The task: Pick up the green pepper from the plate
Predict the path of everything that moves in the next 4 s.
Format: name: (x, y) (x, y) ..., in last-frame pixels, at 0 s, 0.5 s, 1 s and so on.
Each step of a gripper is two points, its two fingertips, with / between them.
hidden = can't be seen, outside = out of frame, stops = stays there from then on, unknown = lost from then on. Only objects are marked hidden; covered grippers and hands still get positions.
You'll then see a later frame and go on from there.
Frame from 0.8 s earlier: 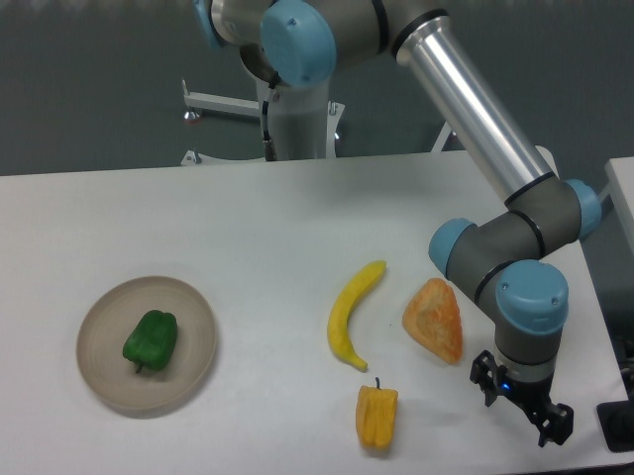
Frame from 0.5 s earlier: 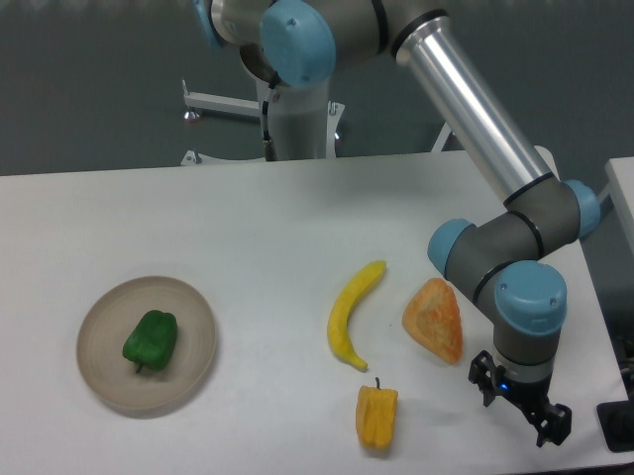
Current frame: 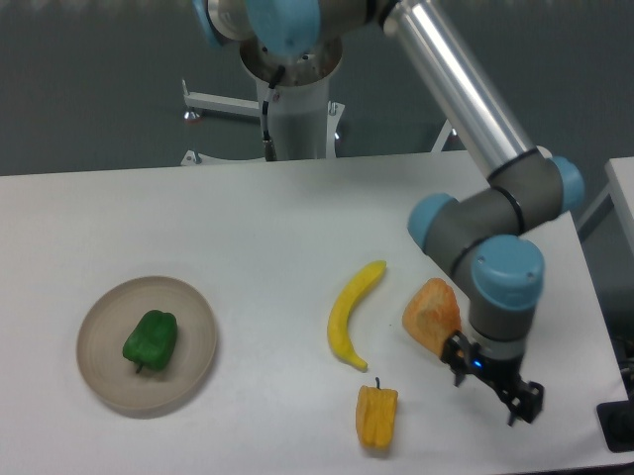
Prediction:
green bell pepper: (151, 340) (151, 340) (151, 340) (151, 340) (151, 340) (148, 341) (154, 342) (206, 339) (280, 333)
gripper: (514, 421)/(463, 384) (415, 365)/(362, 337) (280, 322)/(226, 305) (201, 326)/(147, 311) (184, 335)/(133, 318) (173, 340)/(130, 326) (157, 338)/(143, 333) (212, 336)/(197, 330) (313, 328)/(299, 321)

